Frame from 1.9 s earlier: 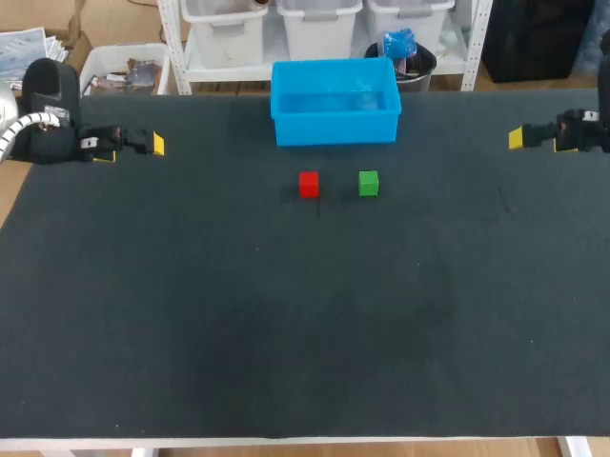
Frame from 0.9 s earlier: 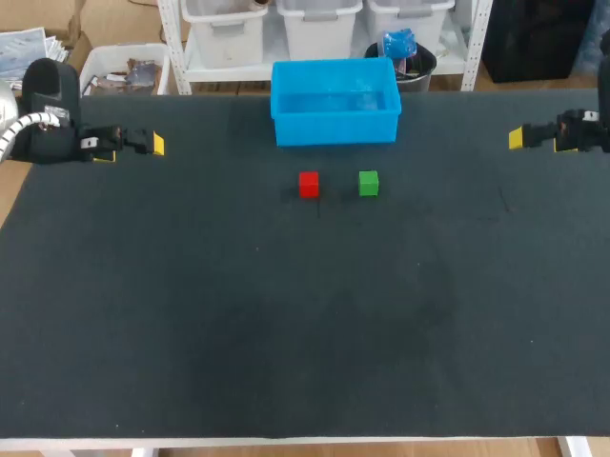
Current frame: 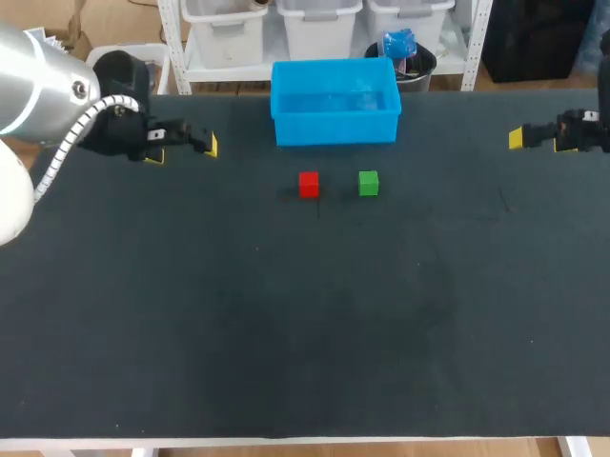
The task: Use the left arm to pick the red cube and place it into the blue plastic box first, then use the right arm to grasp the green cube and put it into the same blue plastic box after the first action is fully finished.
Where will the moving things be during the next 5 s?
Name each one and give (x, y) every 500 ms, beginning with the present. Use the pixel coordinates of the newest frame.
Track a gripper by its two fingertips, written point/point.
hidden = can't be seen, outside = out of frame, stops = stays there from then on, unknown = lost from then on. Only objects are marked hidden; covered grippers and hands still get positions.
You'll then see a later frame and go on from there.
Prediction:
robot's left gripper: (160, 157)/(210, 151) (171, 162)/(221, 155) (225, 159)/(279, 155) (237, 154)/(292, 153) (245, 153)/(301, 156) (283, 148)/(337, 152) (280, 159)/(334, 159) (281, 180)/(333, 178) (278, 185)/(329, 183) (278, 188)/(327, 187) (297, 189)/(314, 189)

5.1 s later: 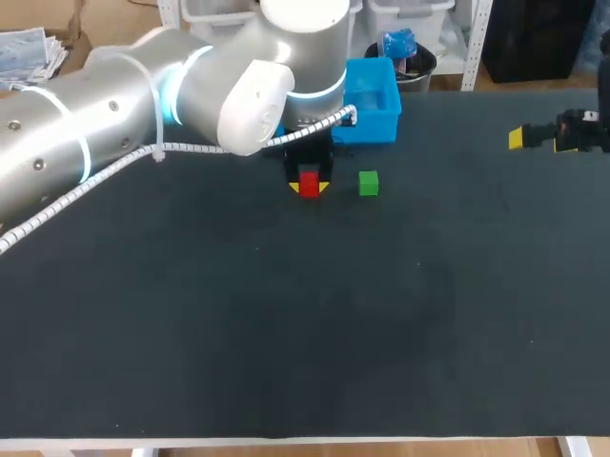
red cube: (309, 185) (307, 136) (305, 94) (303, 85) (301, 75) (300, 73) (303, 80) (306, 88) (315, 107) (320, 119) (320, 119)
robot's left gripper: (297, 188)/(314, 188) (299, 146)/(317, 146) (292, 92)/(311, 95) (273, 89)/(290, 94) (279, 78)/(295, 83) (295, 66)/(309, 70) (296, 74)/(310, 78) (300, 87)/(314, 91) (302, 93)/(315, 97) (294, 75)/(331, 87) (272, 56)/(311, 69)

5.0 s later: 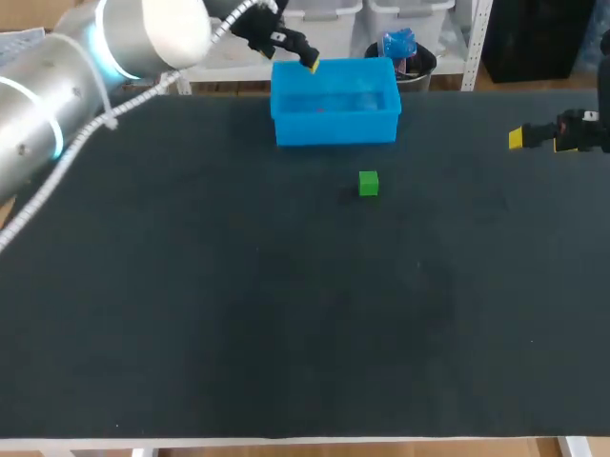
robot's left gripper: (272, 56)/(311, 69) (252, 78)/(293, 92) (198, 124)/(239, 143) (151, 178)/(185, 203) (154, 171)/(183, 199) stops
robot's right gripper: (515, 142)/(557, 145) (515, 142)/(557, 145) (515, 142)/(557, 145) (515, 142)/(557, 145) (515, 142)/(557, 145) (513, 144)/(555, 145) (428, 140)/(477, 138) (411, 139)/(463, 136) (388, 151)/(444, 149) (357, 164)/(413, 158) (353, 168)/(407, 163)

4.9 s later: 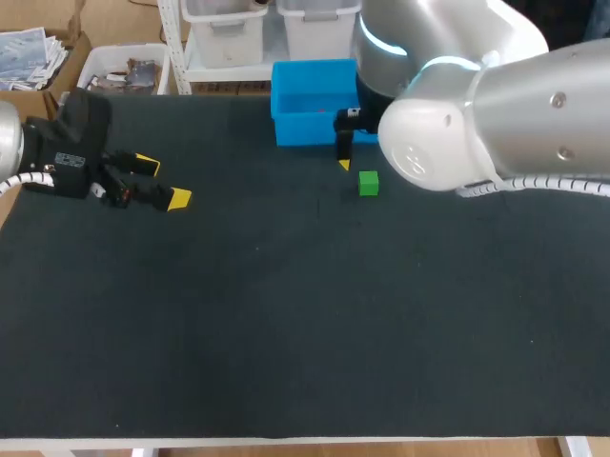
green cube: (368, 184) (368, 184) (368, 184) (369, 175) (372, 161) (380, 123) (383, 102) (383, 85) (378, 75) (372, 65) (368, 70)
robot's right gripper: (353, 165)/(408, 160) (354, 178)/(406, 172) (350, 184)/(400, 177) (352, 186)/(395, 180) (365, 178)/(382, 176) (373, 125)/(391, 123) (376, 93)/(395, 92) (375, 89)/(394, 89) (372, 77)/(389, 77) (365, 62)/(382, 63) (360, 68)/(376, 68)

